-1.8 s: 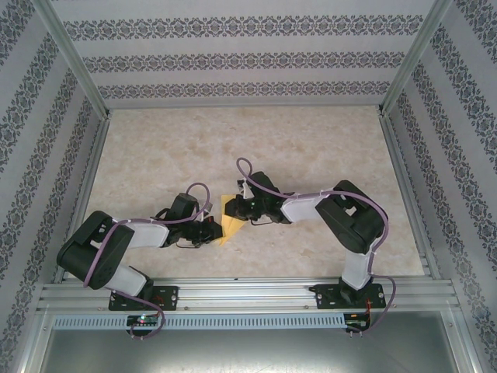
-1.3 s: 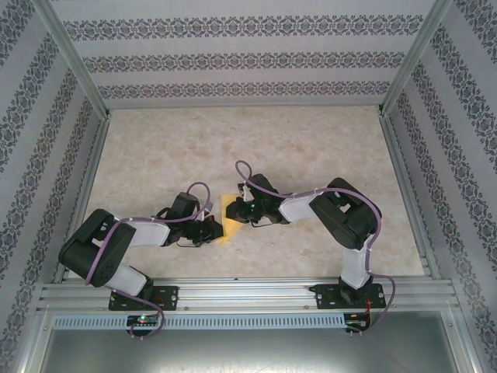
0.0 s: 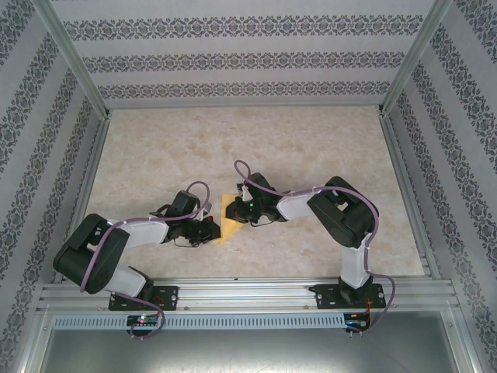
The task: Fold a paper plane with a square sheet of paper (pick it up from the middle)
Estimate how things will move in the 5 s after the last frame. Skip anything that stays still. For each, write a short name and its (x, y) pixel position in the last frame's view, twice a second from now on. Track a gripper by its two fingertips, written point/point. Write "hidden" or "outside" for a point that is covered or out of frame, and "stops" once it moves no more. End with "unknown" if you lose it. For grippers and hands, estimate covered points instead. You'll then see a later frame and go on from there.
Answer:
robot's left gripper: (221, 236)/(222, 236) (217, 239)/(220, 238) (215, 239)/(216, 239) (221, 232)/(222, 231) (227, 236)/(228, 236) (226, 239)/(227, 238) (222, 239)/(222, 239) (218, 242)/(218, 242) (214, 243)/(214, 243) (222, 240)/(223, 240) (218, 244)/(218, 244)

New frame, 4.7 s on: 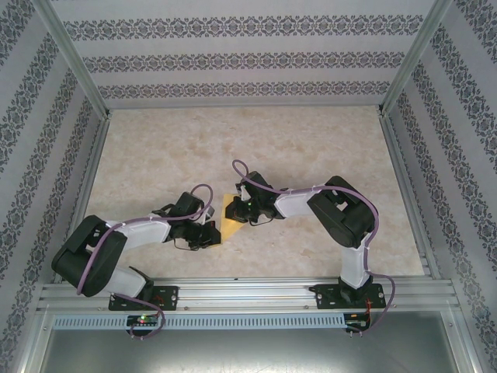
robot's left gripper: (221, 244)/(221, 243) (212, 247)/(212, 247) (220, 227)/(220, 227) (224, 228)/(224, 228) stops
robot's right gripper: (227, 216)/(228, 217) (227, 217)/(228, 217) (226, 216)/(227, 216) (226, 215)/(228, 216) (237, 205)/(239, 205) (228, 214)/(229, 214) (242, 200)/(243, 200) (255, 182)/(256, 182) (234, 202)/(235, 202) (251, 190)/(252, 191) (242, 187)/(244, 187)

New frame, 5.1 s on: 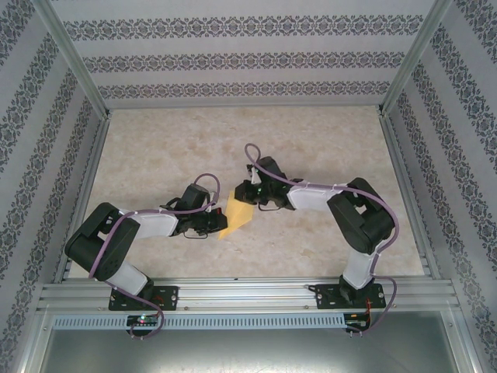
robot's left gripper: (227, 227)/(227, 226) (225, 227)/(226, 227) (232, 216)/(233, 216) (230, 227)/(230, 227) (220, 239)/(220, 239) (210, 240)/(210, 240) (220, 228)/(220, 228) (225, 232)/(226, 232) (227, 231)/(227, 231) (231, 226)/(231, 226) (229, 227)/(229, 227)
robot's right gripper: (236, 195)/(237, 195) (236, 206)/(236, 206) stops

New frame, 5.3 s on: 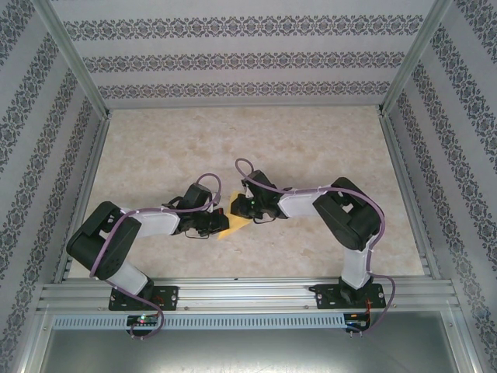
robot's left gripper: (229, 227)/(229, 227) (228, 227)/(229, 227) (227, 227)/(228, 227) (227, 227)/(228, 227) (227, 228)/(227, 228) (233, 239)/(234, 239) (218, 215)/(226, 214) (220, 223)/(227, 222) (221, 224)/(225, 224) (227, 229)/(230, 229) (226, 229)/(232, 228)
robot's right gripper: (233, 211)/(234, 212) (239, 206)/(240, 206) (246, 198)/(248, 198) (238, 205)/(239, 205) (260, 186)/(262, 187) (260, 189)/(265, 191) (251, 213)/(258, 216) (246, 218)/(254, 221) (253, 215)/(261, 219) (251, 218)/(259, 222) (249, 215)/(257, 219)

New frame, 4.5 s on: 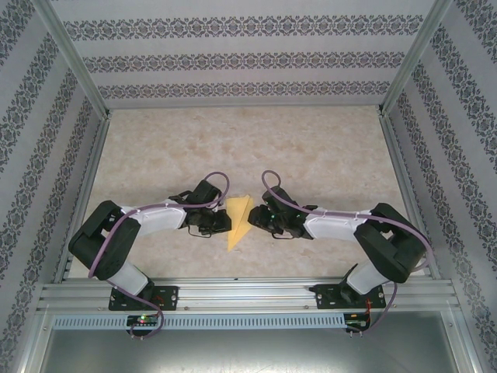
yellow folded paper: (238, 218) (238, 218) (238, 218) (238, 218) (235, 216) (235, 215) (235, 214) (241, 209) (262, 190) (236, 209) (229, 225)
robot's left gripper: (227, 229)/(230, 229) (226, 229)/(232, 228) (226, 230)/(230, 229) (226, 230)/(229, 229) (226, 229)/(228, 229) (226, 229)/(227, 229) (226, 229)/(227, 229) (219, 219)/(223, 218) (175, 214)/(187, 209) (157, 217)/(170, 209) (157, 223)/(171, 216)
robot's right gripper: (251, 218)/(259, 222) (249, 215)/(257, 219) (248, 217)/(256, 221) (244, 216)/(252, 219) (230, 210)/(237, 214) (227, 214)/(234, 218) (229, 215)/(235, 218) (238, 209)/(238, 209) (268, 188)/(268, 188) (246, 210)/(248, 208) (217, 225)/(232, 220)

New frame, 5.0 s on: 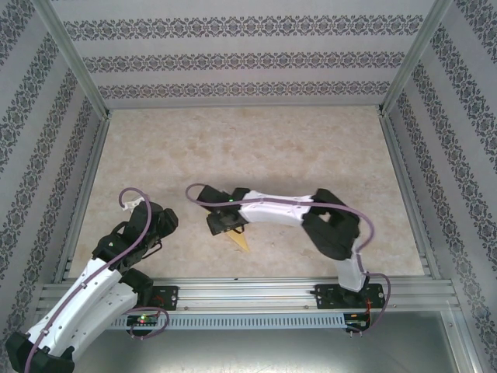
robot's left gripper: (157, 223)/(171, 216) (177, 229)/(191, 222) (190, 231)/(204, 224) (198, 229)/(211, 223) (201, 227)/(215, 220) (206, 225)/(220, 218) (214, 222)/(226, 216) (221, 218)/(231, 213) (228, 214)/(229, 213) (224, 212)/(224, 212) (224, 211)/(224, 211)
robot's right gripper: (217, 226)/(232, 220) (221, 216)/(232, 216) (223, 221)/(229, 223) (229, 214)/(235, 216) (231, 219)/(232, 220) (236, 226)/(237, 226) (236, 226)/(237, 226) (236, 226)/(237, 226) (236, 224)/(238, 225) (239, 221)/(247, 219) (225, 242)/(233, 232)

